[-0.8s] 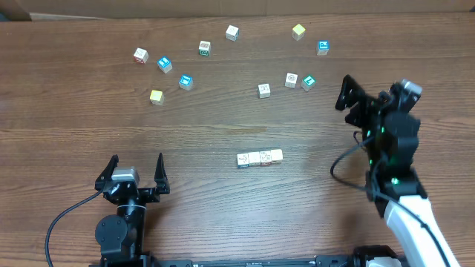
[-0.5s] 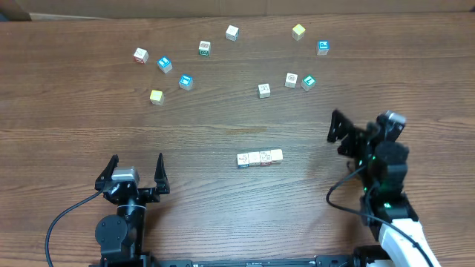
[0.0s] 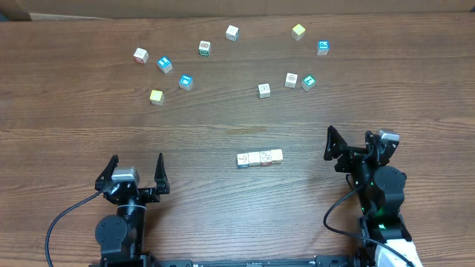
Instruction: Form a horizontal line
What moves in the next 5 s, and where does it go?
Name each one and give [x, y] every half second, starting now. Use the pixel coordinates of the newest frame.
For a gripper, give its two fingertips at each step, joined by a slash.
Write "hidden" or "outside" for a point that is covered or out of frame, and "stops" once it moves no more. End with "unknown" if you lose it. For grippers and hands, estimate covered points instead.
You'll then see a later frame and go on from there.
robot's right gripper: [332, 129]/[366, 132] [328, 142]/[361, 143] [326, 156]/[359, 158] [329, 154]/[363, 155] [332, 151]/[369, 147] stops

